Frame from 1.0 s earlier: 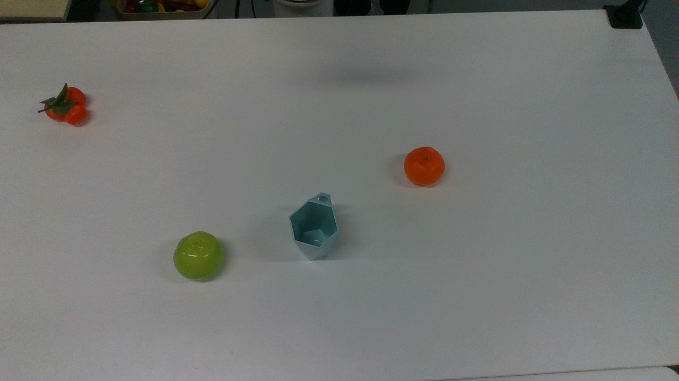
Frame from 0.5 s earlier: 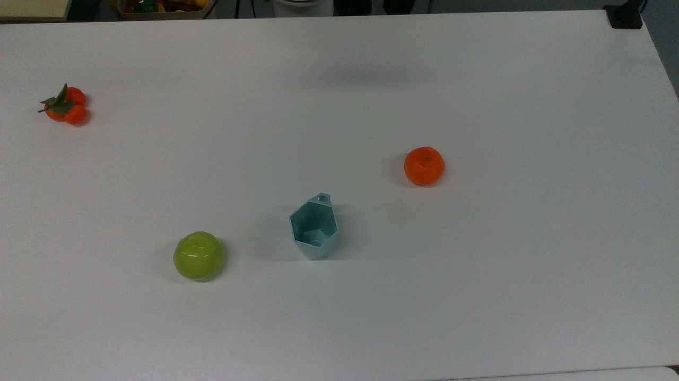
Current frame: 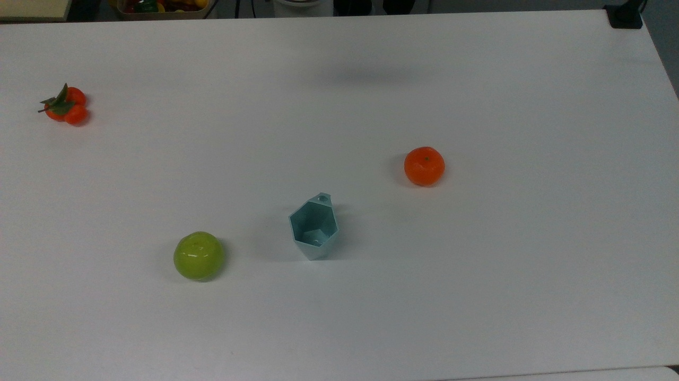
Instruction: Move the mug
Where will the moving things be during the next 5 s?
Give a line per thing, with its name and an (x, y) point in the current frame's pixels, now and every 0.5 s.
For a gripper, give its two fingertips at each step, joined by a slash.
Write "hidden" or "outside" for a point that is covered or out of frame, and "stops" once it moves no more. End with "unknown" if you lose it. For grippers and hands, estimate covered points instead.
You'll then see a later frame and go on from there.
gripper: outside outside (267, 7)/(331, 3) (289, 56)/(351, 63) (305, 117)/(362, 128) (305, 161)/(359, 171) (307, 184)/(354, 193) (305, 194)/(345, 201) (310, 206)/(342, 212) (318, 210)/(332, 213) (313, 212)/(328, 214)

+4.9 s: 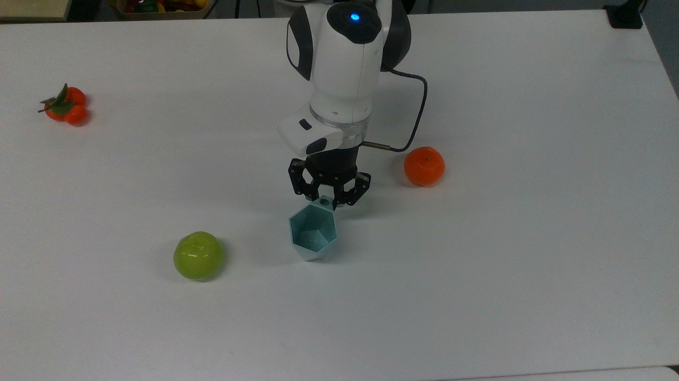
teal hexagonal mug: (314, 229) (290, 192) (278, 136) (276, 75) (274, 63) (269, 77) (269, 86) (270, 91) stops
gripper: (315, 211)/(330, 214) (293, 188)/(310, 191) (278, 108)/(296, 109) (257, 49)/(274, 48) (250, 36)/(264, 33) (243, 56)/(256, 53) (246, 66)/(259, 63) (243, 68)/(263, 62) (229, 64)/(273, 53) outside outside

